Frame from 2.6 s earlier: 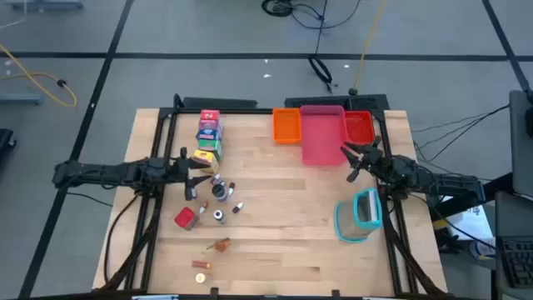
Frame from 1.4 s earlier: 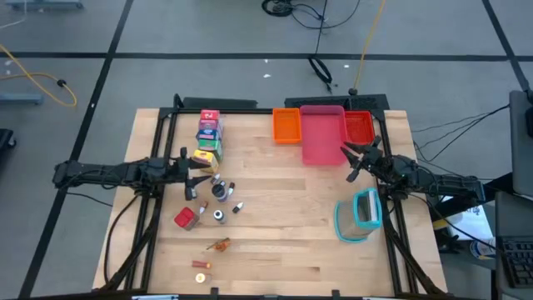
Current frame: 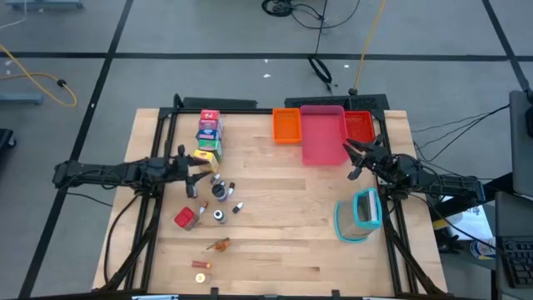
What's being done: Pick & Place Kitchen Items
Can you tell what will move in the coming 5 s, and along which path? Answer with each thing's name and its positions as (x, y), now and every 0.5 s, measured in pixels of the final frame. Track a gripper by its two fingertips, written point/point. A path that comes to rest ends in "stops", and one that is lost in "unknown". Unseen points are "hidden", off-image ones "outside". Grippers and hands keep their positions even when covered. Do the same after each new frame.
robot's left gripper: (210, 163)/(212, 172) (208, 157)/(211, 166) (208, 156)/(211, 165) (212, 165)/(213, 175) (213, 177)/(211, 187) (216, 181)/(215, 190) (219, 185)/(219, 195) (219, 184)/(218, 198) (220, 183)/(219, 197) (223, 183)/(223, 197) (225, 186)/(225, 198)

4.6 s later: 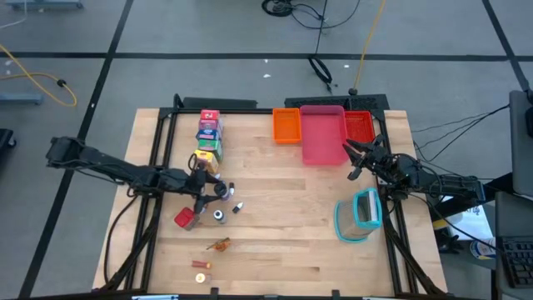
purple and white bottle with dark cap: (222, 191) (223, 191) (225, 187) (236, 175) (260, 160) (289, 152) (296, 147) (296, 146) (296, 146) (298, 143) (310, 136)
robot's left gripper: (224, 184)/(223, 198) (225, 187)/(225, 197) (228, 185)/(227, 195) (235, 169)/(236, 180) (263, 153)/(263, 164) (294, 146)/(294, 158) (299, 142)/(299, 154) (299, 139)/(299, 151) (298, 140)/(298, 152) (297, 137)/(297, 149) (282, 126)/(285, 140)
robot's right gripper: (340, 148)/(343, 144) (340, 148)/(343, 144) (340, 148)/(343, 144) (339, 150)/(341, 146) (335, 147)/(337, 143) (318, 142)/(320, 137) (305, 154)/(307, 143) (297, 155)/(300, 142) (289, 151)/(292, 141) (291, 147)/(293, 139) (307, 136)/(311, 128)

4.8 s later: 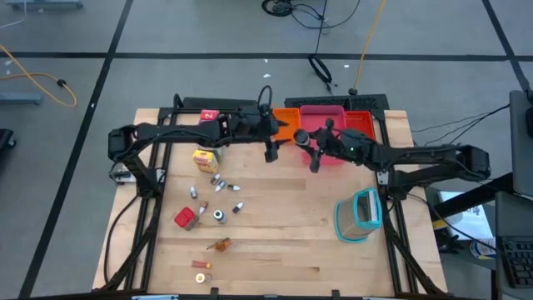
purple and white bottle with dark cap: (301, 139) (322, 131) (342, 124) (358, 118) (358, 119) (359, 121) (359, 122) (359, 124) stops
robot's left gripper: (288, 125)/(291, 139) (279, 127)/(283, 140) (279, 127)/(282, 141) (279, 127)/(282, 141) (279, 127)/(283, 141) (279, 128)/(282, 141) (279, 128)/(282, 141) (279, 128)/(282, 142) (279, 128)/(282, 142) (277, 128)/(280, 141) (258, 130)/(261, 143)
robot's right gripper: (297, 142)/(300, 134) (324, 128)/(329, 122) (343, 118)/(349, 115) (350, 115)/(357, 113) (351, 111)/(359, 110) (353, 110)/(361, 109) (352, 111)/(361, 111) (349, 109)/(362, 110) (352, 107)/(364, 107) (347, 104)/(358, 103) (328, 117)/(338, 112)

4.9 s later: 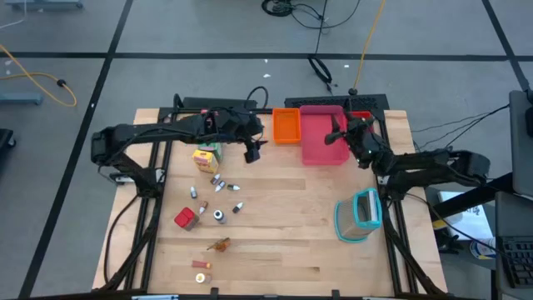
yellow carton: (206, 162) (206, 162) (206, 162) (207, 163) (207, 162) (208, 162) (211, 159) (236, 150) (255, 150) (275, 150) (282, 150)
robot's left gripper: (263, 127)/(267, 141) (236, 149)/(239, 163) (209, 154)/(214, 167) (203, 154)/(207, 167) (206, 157)/(207, 163) (206, 161)/(206, 161) (211, 155)/(211, 155) (235, 144)/(235, 144) (265, 138)/(265, 138) (279, 140)/(279, 140) (280, 141)/(280, 141)
robot's right gripper: (330, 115)/(340, 110) (320, 129)/(329, 122) (320, 130)/(328, 123) (320, 130)/(328, 123) (320, 130)/(328, 123) (320, 130)/(328, 122) (320, 129)/(329, 122) (316, 135)/(323, 127) (307, 133)/(313, 124) (295, 139)/(298, 131) (293, 143)/(295, 135)

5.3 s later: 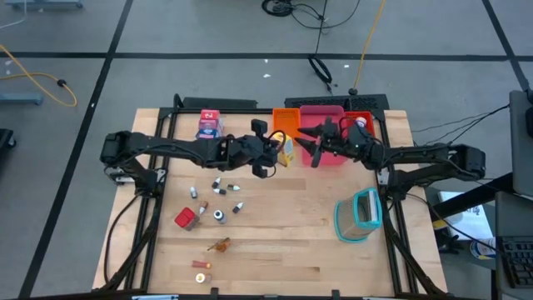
yellow carton: (282, 149) (282, 150) (282, 150) (285, 146) (298, 126) (304, 117) (308, 109) (309, 111) (309, 112) (311, 113) (316, 115)
robot's left gripper: (278, 141)/(278, 141) (279, 141)/(279, 141) (280, 142)/(280, 142) (276, 138)/(276, 138) (264, 137)/(264, 140) (266, 146)/(266, 149) stops
robot's right gripper: (295, 138)/(298, 130) (290, 147)/(292, 139) (289, 146)/(289, 146) (292, 140)/(292, 140) (305, 121)/(305, 121) (310, 109)/(310, 109) (309, 107)/(309, 107) (308, 107)/(308, 107) (309, 106)/(310, 105) (307, 108)/(312, 106) (311, 115)/(315, 111)

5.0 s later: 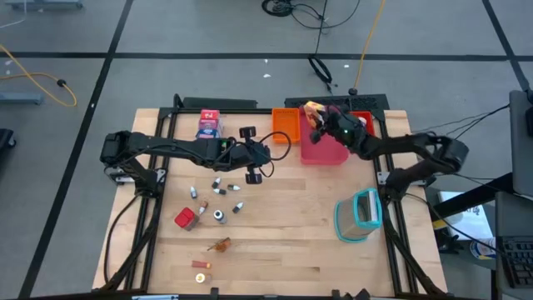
green carton: hidden hidden (210, 150) (210, 150) (210, 150) (210, 150) (211, 151) (211, 151) (222, 150) (241, 147) (259, 143)
robot's left gripper: (266, 149)/(266, 152) (256, 148)/(256, 151) (224, 154)/(225, 158) (210, 157)/(211, 169) (208, 150)/(210, 160) (208, 145)/(210, 152) (210, 145)/(211, 151) (211, 150)/(211, 150) (209, 148)/(209, 148) (230, 140)/(230, 140) (257, 138)/(257, 138)
robot's right gripper: (311, 115)/(315, 111) (317, 119)/(320, 115) (317, 125)/(321, 121) (315, 127)/(319, 122) (315, 126)/(319, 122) (315, 126)/(319, 122) (315, 126)/(319, 122) (315, 126)/(319, 122) (315, 126)/(319, 122) (309, 134)/(312, 130) (304, 139)/(305, 134)

